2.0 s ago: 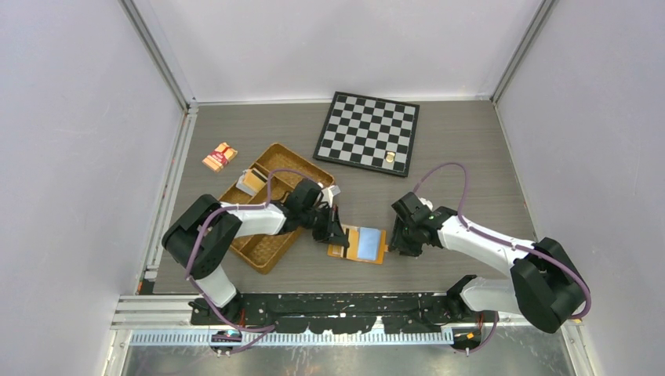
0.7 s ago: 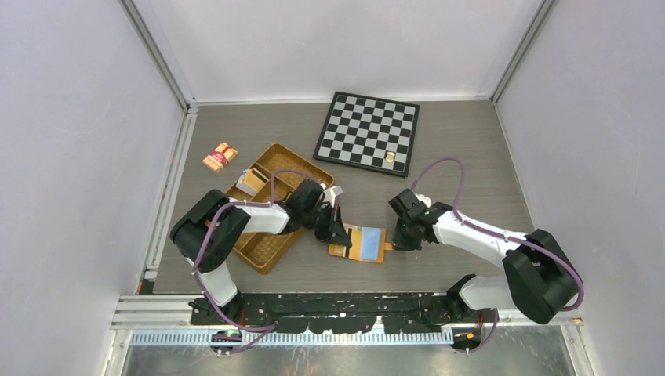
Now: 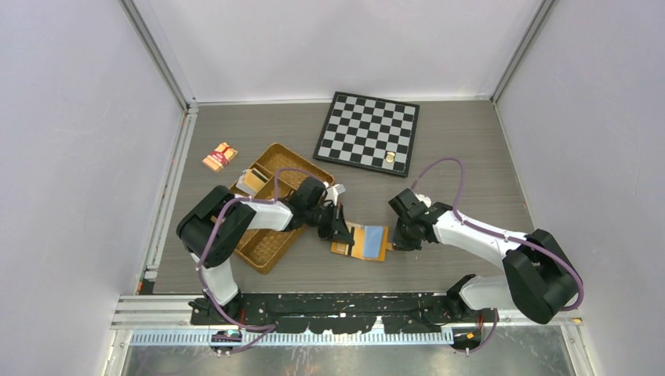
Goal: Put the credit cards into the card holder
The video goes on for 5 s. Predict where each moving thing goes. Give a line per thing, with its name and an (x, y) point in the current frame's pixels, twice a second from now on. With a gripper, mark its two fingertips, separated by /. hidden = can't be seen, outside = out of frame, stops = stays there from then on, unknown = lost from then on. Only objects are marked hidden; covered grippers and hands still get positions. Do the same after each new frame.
robot's right gripper: (396, 247)/(396, 247) (395, 247)/(397, 247) (385, 237)/(398, 242) (380, 250)/(393, 256) (376, 247)/(383, 250) (375, 246)/(381, 249) (372, 246)/(376, 248) (377, 247)/(377, 247) stops

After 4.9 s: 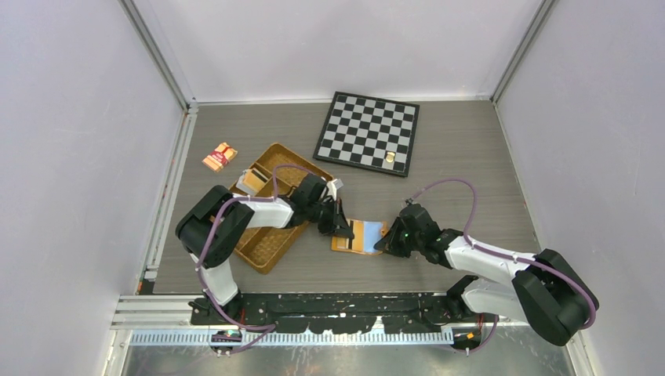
robot's left gripper: (352, 235)/(353, 235) (355, 236)/(355, 236) (353, 234)/(354, 234) (351, 235)/(352, 235) (353, 236)/(354, 236) (353, 235)/(353, 235) (352, 236)/(353, 236) (357, 237)/(357, 237) (358, 237)/(359, 237) (355, 240)/(355, 240) (351, 249)/(352, 249)

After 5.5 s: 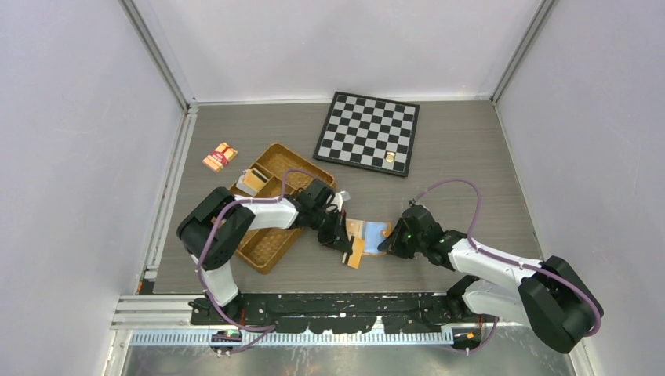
orange credit card with black stripe: (353, 252) (355, 250) (356, 247) (358, 245) (360, 242) (362, 239) (364, 236) (367, 235) stops
robot's left gripper: (351, 252)/(352, 252) (353, 253)/(354, 253) (354, 250)/(355, 250) (356, 243)/(356, 243) (357, 242)/(358, 242) (359, 237)/(359, 237) (360, 234)/(361, 234) (362, 232)/(362, 232) (368, 235)/(369, 235) stops
robot's right gripper: (381, 249)/(381, 249) (381, 248)/(381, 248) (381, 248)/(381, 248) (382, 248)/(382, 248) (382, 248)/(382, 248) (383, 248)/(383, 248) (383, 248)/(384, 248) (384, 248)/(384, 248) (385, 249)/(386, 249) (390, 251)/(394, 253) (393, 253)/(393, 253)

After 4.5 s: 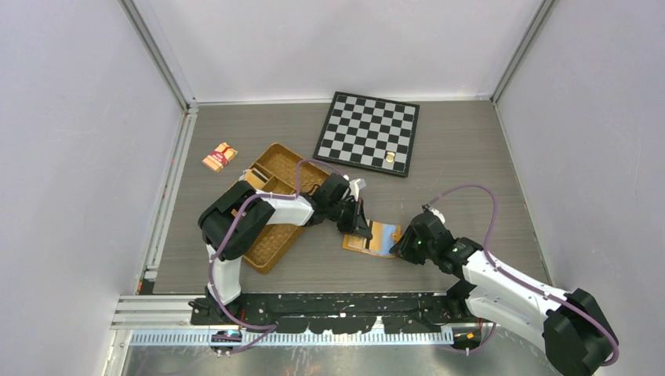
robot's left gripper: (370, 236)/(370, 236) (365, 233)/(371, 233) (355, 231)/(367, 232) (367, 236)/(378, 238) (371, 239)/(384, 242) (360, 230)/(383, 238) (331, 231)/(356, 236) (335, 232)/(354, 235) (336, 235)/(351, 238) (340, 235)/(350, 237) (342, 236)/(350, 237)
robot's right gripper: (391, 251)/(394, 253) (393, 252)/(393, 252) (392, 253)/(392, 253) (392, 253)/(392, 253) (392, 253)/(392, 253) (391, 244)/(404, 249) (388, 233)/(400, 238) (385, 239)/(392, 241) (388, 244)/(394, 246) (385, 242)/(389, 244) (383, 240)/(386, 241)

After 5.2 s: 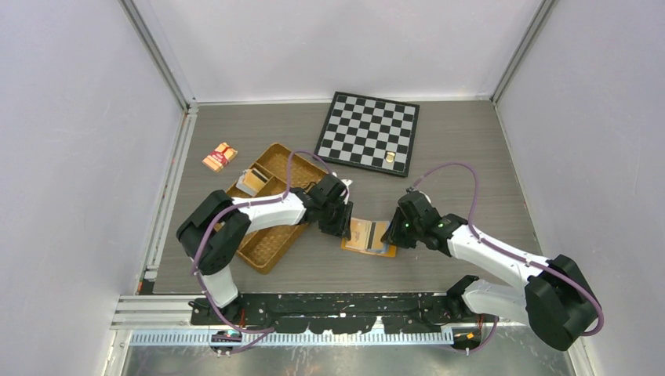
robot's left gripper: (343, 236)/(350, 238) (346, 237)/(353, 238) (345, 237)/(353, 239) (327, 235)/(343, 239) (304, 221)/(325, 224) (291, 220)/(314, 222) (257, 195)/(285, 194) (226, 176)/(256, 175) (232, 179)/(258, 178) (229, 181)/(255, 181) (223, 177)/(249, 176)
robot's right gripper: (382, 240)/(385, 241) (374, 232)/(379, 234) (363, 230)/(376, 234) (367, 226)/(384, 232) (356, 225)/(375, 230) (377, 229)/(396, 233) (385, 223)/(410, 228) (385, 216)/(411, 219) stops

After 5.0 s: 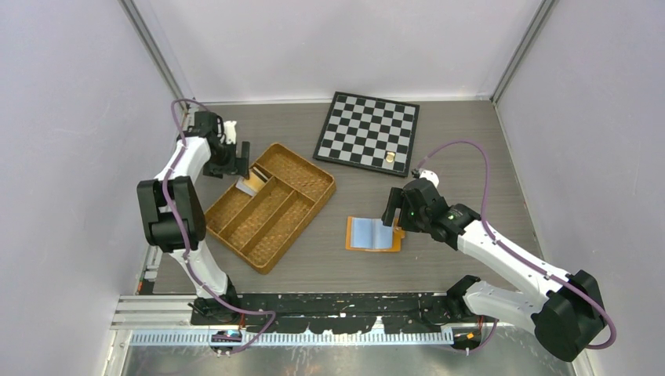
stack of credit cards: (253, 181) (253, 181) (252, 181) (250, 181) (248, 181) (246, 181) (244, 182) (242, 182) stops
robot's left gripper: (223, 177)/(249, 176) (229, 176)/(255, 175) (228, 179)/(253, 178) (224, 174)/(247, 174) (229, 175)/(254, 175) (227, 180)/(252, 179) (225, 179)/(248, 178) (225, 176)/(241, 175) (230, 174)/(235, 174) (228, 172)/(232, 172) (222, 174)/(229, 174)

